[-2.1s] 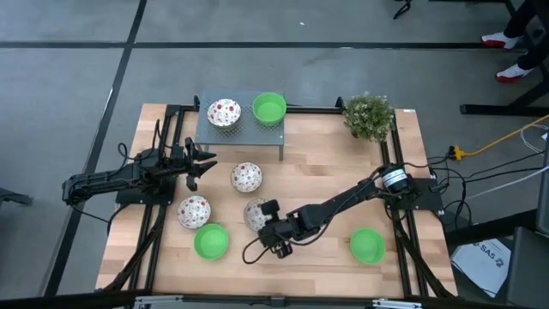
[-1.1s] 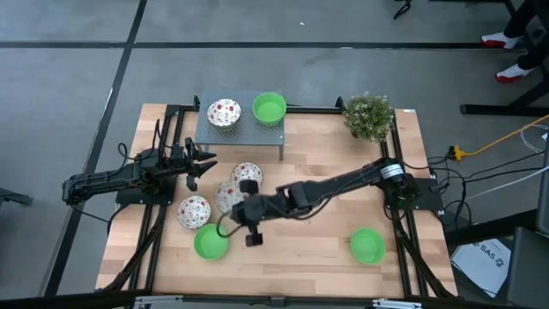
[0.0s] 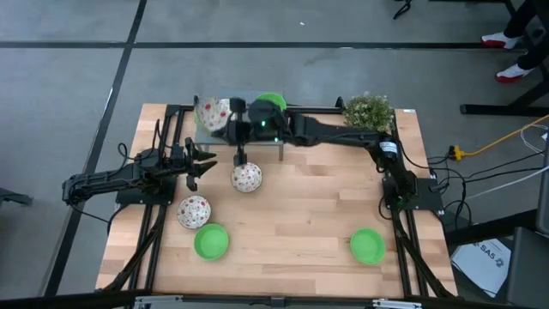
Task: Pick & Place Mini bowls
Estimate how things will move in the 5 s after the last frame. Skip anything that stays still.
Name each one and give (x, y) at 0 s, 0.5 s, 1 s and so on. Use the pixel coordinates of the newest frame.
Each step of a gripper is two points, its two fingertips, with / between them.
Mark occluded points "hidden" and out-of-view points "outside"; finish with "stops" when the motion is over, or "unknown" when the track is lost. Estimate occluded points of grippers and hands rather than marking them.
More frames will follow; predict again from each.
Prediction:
white floral mini bowl: (214, 114) (223, 87) (229, 78) (227, 95) (225, 103) (224, 106) stops
robot's right gripper: (212, 133)/(212, 132) (223, 104)/(223, 104) (228, 96)/(228, 95) (228, 112)/(228, 111) (227, 119)/(227, 118) (226, 121)/(226, 119) (226, 123)/(226, 116) (224, 123)/(224, 115) (219, 136)/(219, 128) (218, 158)/(217, 149) (230, 200)/(229, 192)

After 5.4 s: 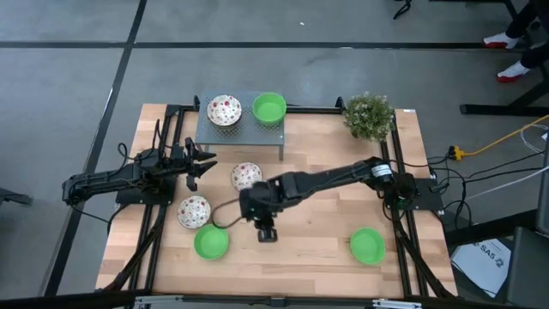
green mini bowl: (367, 245) (367, 245) (367, 245) (367, 245) (367, 245) (367, 245) hidden hidden hidden (343, 233) (312, 203)
robot's right gripper: (254, 225)/(254, 217) (293, 230)/(294, 221) (311, 210)/(314, 202) (336, 215)/(341, 210) (349, 240)/(355, 235) (353, 253)/(360, 249) (351, 256)/(357, 252) (350, 258)/(357, 254) (350, 255)/(350, 255) (327, 250)/(327, 250) (294, 228)/(295, 228)

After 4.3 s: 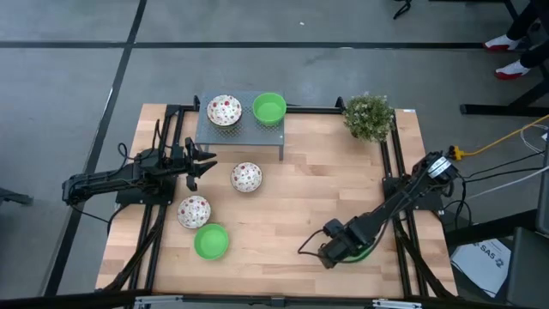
green mini bowl: (356, 245) (325, 215) (293, 185) (262, 155) (266, 119) (270, 90) (270, 95) (271, 99) (272, 103) stops
robot's right gripper: (338, 254)/(338, 254) (308, 237)/(308, 237) (278, 215)/(279, 215) (261, 169)/(262, 169) (264, 121)/(264, 120) (278, 107)/(278, 107) (278, 115)/(278, 115) (278, 115)/(278, 114) (283, 113)/(282, 106) (288, 113)/(286, 101) (281, 113)/(280, 104)

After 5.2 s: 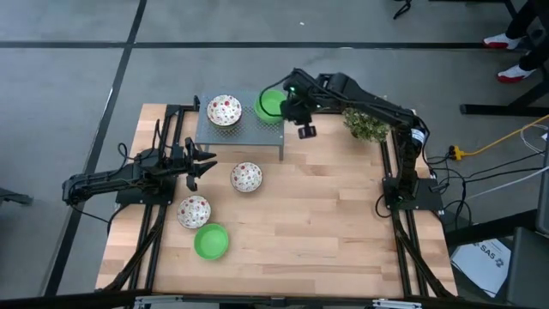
white floral mini bowl: (246, 177) (246, 177) (246, 177) (246, 177) (246, 177) (246, 177) (247, 176) (249, 175) (248, 176) (241, 174) (230, 158)
robot's right gripper: (291, 117)/(290, 111) (300, 140)/(300, 135) (278, 157)/(277, 153) (261, 187)/(261, 182) (251, 196)/(251, 185) (247, 199)/(246, 189) (249, 191)/(249, 188) (249, 192)/(249, 191) (248, 196)/(248, 195) (242, 189)/(242, 188) (232, 173)/(232, 172)

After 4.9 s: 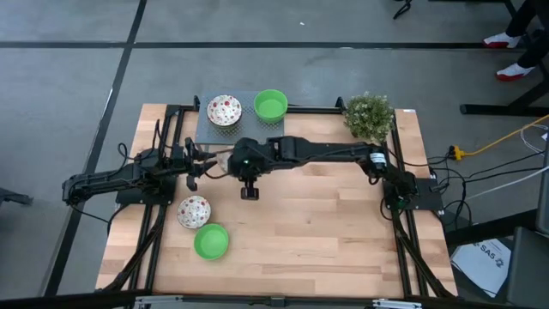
white floral mini bowl: (232, 160) (226, 149) (225, 112) (226, 103) (226, 99) (226, 103) (225, 106) stops
robot's left gripper: (217, 155)/(217, 162) (217, 155)/(217, 162) (217, 155)/(217, 162) (217, 155)/(217, 162) (217, 155)/(217, 162) (217, 155)/(217, 162) (217, 155)/(217, 162) (217, 155)/(217, 162) (218, 160)/(218, 166) (218, 168)/(217, 176) (218, 168)/(217, 176)
robot's right gripper: (235, 176)/(235, 175) (227, 164)/(227, 163) (230, 134)/(230, 133) (231, 120)/(231, 119) (233, 117)/(233, 117) (233, 119)/(233, 118) (231, 122)/(230, 118) (231, 123)/(230, 119) (232, 116)/(231, 112) (235, 112)/(235, 107) (230, 133)/(230, 129)

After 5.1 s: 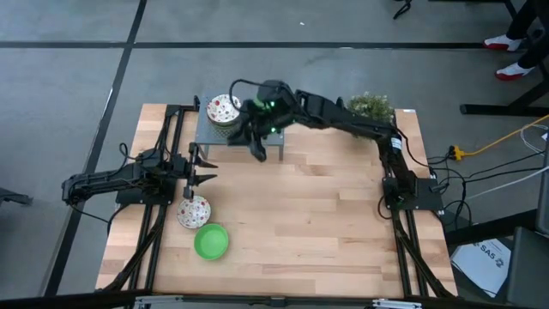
robot's left gripper: (218, 168)/(217, 175) (216, 167)/(213, 171) (213, 177)/(210, 182) (213, 193)/(210, 199) (217, 194)/(214, 201) (219, 208)/(217, 214) (205, 215)/(206, 220) (193, 226)/(195, 232) (190, 222)/(190, 229) (194, 217)/(195, 224) (195, 217)/(195, 225)
robot's right gripper: (228, 142)/(228, 138) (230, 187)/(229, 183) (245, 201)/(245, 196) (273, 199)/(273, 197) (304, 194)/(304, 193) (325, 183)/(325, 182) (329, 183)/(329, 183) (331, 180)/(331, 180) (335, 179)/(335, 178) (336, 181)/(337, 180) (337, 186)/(337, 185)

